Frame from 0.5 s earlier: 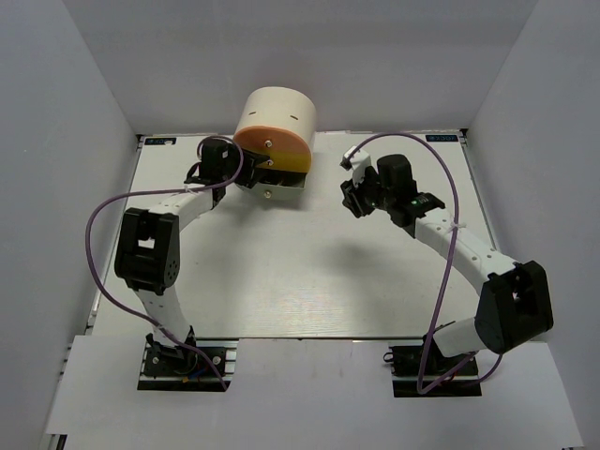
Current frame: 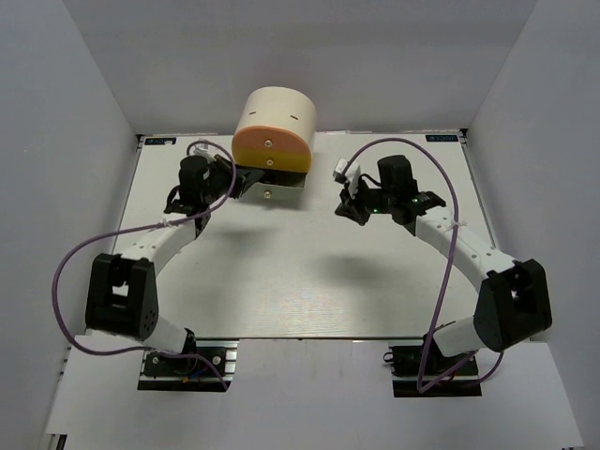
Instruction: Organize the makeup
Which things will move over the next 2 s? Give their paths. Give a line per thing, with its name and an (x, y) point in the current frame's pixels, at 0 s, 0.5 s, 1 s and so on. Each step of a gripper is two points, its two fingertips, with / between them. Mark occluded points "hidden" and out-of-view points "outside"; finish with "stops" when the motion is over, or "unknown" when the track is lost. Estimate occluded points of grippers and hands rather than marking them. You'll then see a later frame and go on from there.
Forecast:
robot's left gripper: (262, 173)/(262, 173) (231, 234)/(242, 223) (212, 256)/(226, 240) stops
robot's right gripper: (335, 212)/(335, 212) (292, 213)/(292, 213) (280, 191)/(280, 191) (283, 179)/(283, 179) (285, 214)/(289, 202)

